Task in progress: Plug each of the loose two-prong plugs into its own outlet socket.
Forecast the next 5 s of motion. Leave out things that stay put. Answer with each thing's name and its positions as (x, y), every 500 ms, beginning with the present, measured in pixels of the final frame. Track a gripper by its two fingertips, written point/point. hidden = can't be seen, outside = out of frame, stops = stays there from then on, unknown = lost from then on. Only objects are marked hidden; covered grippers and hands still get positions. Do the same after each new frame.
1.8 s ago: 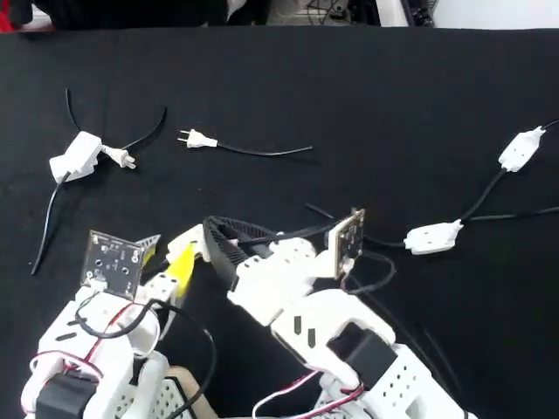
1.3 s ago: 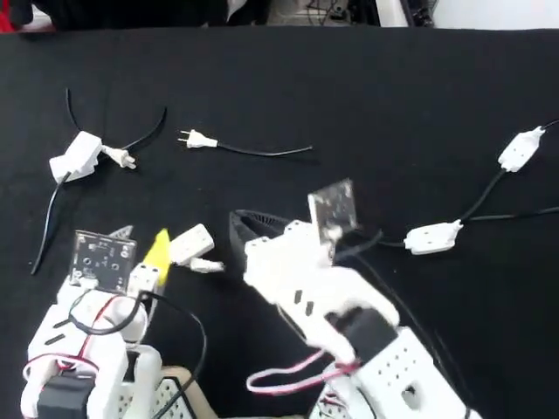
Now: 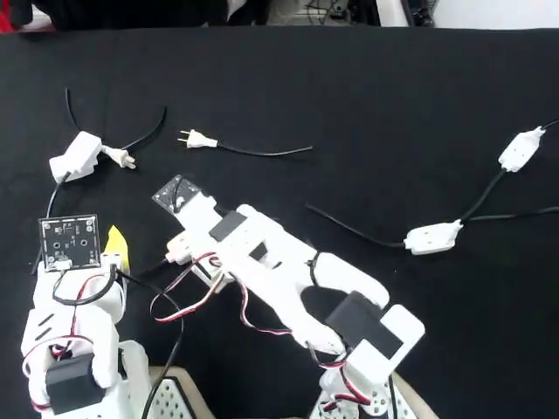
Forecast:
white two-prong plug with black cord: (211, 272) (250, 268) (289, 264) (294, 267) (290, 271) (287, 273) (283, 265) (280, 257) (278, 255) (276, 255) (269, 260)
left gripper: (89, 229)/(114, 225) (89, 229)/(114, 225) (89, 229)/(114, 225) (94, 236)/(118, 234) (101, 244)/(124, 244) (107, 252)/(129, 252) stops
right gripper: (213, 271)/(222, 261) (250, 270)/(256, 257) (287, 268)/(291, 254) (300, 267)/(307, 255) (308, 266)/(318, 256) (313, 264)/(327, 256) (310, 258)/(323, 251) (306, 253)/(320, 245) (298, 251)/(311, 245) (287, 250)/(300, 245) (270, 253)/(285, 246)

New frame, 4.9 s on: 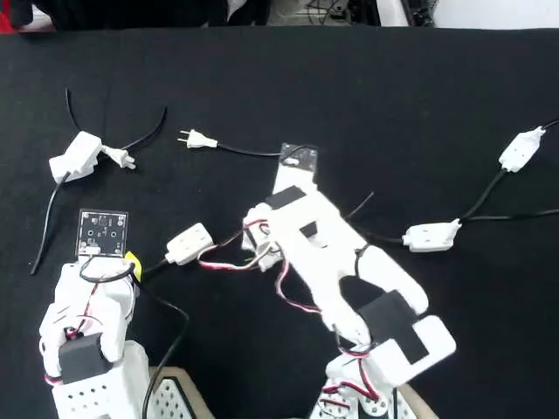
white two-prong plug with black cord: (270, 259) (266, 262) (266, 262) (266, 262) (266, 262) (267, 260) (272, 254) (277, 248) (289, 251) stops
right gripper: (271, 253)/(286, 245) (266, 253)/(283, 249) (264, 258)/(281, 255) (264, 256)/(282, 255) (267, 249)/(286, 248) (273, 239)/(292, 238) (274, 237)/(293, 234) (275, 235)/(293, 230) (280, 242)/(298, 231) (282, 248)/(299, 235) (283, 258)/(300, 245)

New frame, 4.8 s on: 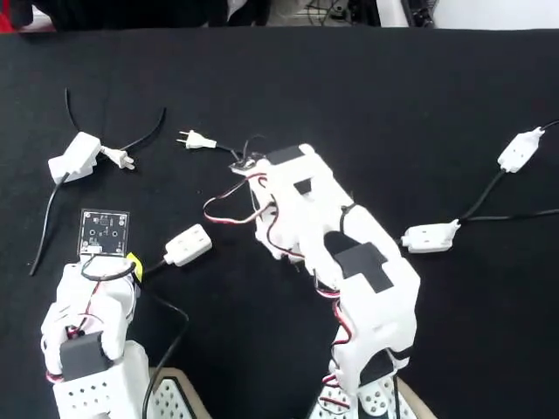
right gripper: (284, 259)/(301, 245) (282, 255)/(299, 243) (281, 252)/(297, 242) (282, 250)/(296, 241) (279, 253)/(293, 244) (277, 255)/(290, 247) (279, 255)/(293, 246) (281, 255)/(298, 245) (290, 244)/(307, 233) (289, 248)/(308, 237) (284, 260)/(304, 248)

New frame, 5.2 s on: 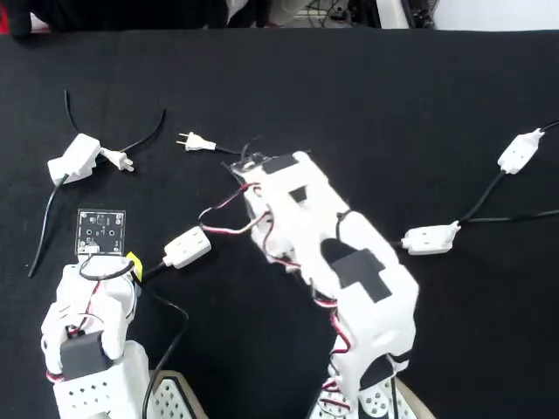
white two-prong plug with black cord: (293, 258) hidden (286, 275) (279, 276) (270, 268) (268, 231) hidden (222, 211) (220, 228) (220, 237) (222, 241)
left gripper: (107, 251)/(130, 251) (107, 251)/(130, 251) (107, 251)/(130, 251) (107, 251)/(130, 251) (107, 251)/(130, 251) (106, 249)/(129, 250) (122, 237)/(149, 238) (159, 227)/(188, 232) (175, 237)/(201, 250) (182, 241)/(206, 257) (173, 228)/(202, 243)
right gripper: (284, 264)/(304, 251) (280, 271)/(299, 259) (278, 276)/(292, 266) (272, 278)/(285, 269) (263, 271)/(277, 262) (257, 222)/(272, 216) (230, 190)/(246, 186) (204, 205)/(222, 200) (201, 223)/(217, 215) (201, 231)/(217, 223) (205, 233)/(215, 225)

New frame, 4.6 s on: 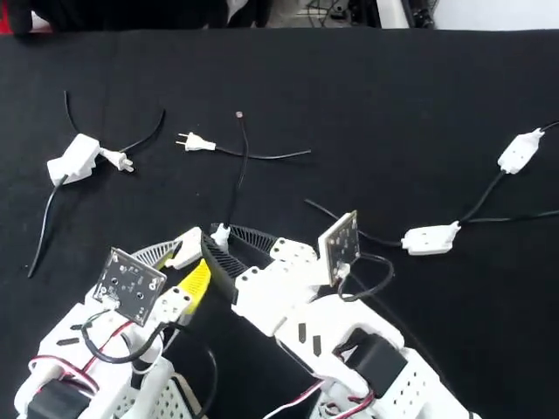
white two-prong plug with black cord: (221, 237) (223, 242) (231, 225) hidden hidden hidden hidden hidden hidden hidden hidden
white outlet socket with black cord: (186, 248) (186, 248) (186, 248) (186, 248) (186, 248) (186, 248) (186, 250) (186, 253) (183, 266) (182, 277) (185, 278)
left gripper: (182, 241)/(206, 257) (170, 225)/(201, 240) (169, 223)/(199, 237) (132, 232)/(159, 239) (95, 240)/(118, 240) (85, 242)/(108, 240) stops
right gripper: (202, 231)/(218, 223) (205, 234)/(215, 225) (215, 219)/(226, 209) (208, 225)/(220, 216) (201, 230)/(214, 222) (200, 234)/(212, 226) (199, 238)/(211, 230) (197, 243)/(209, 235) (193, 256)/(206, 247) (192, 269)/(204, 260) (193, 269)/(204, 260)

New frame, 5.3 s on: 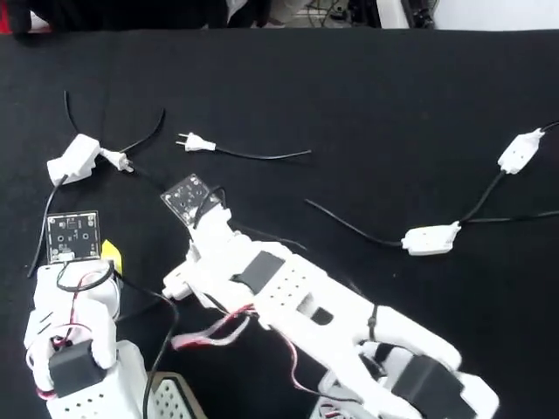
white two-prong plug with black cord: (197, 258) (190, 260) (188, 261) (190, 263) (189, 263) (188, 264) (197, 269) (197, 269) hidden hidden hidden
right gripper: (191, 264)/(203, 254) (189, 266)/(200, 256) (189, 267)/(200, 257) (190, 269)/(201, 259) (189, 270)/(200, 260) (187, 271)/(198, 260) (191, 273)/(203, 263) (193, 275)/(204, 265) (188, 276)/(199, 267) (185, 276)/(197, 266) (205, 265)/(217, 256)

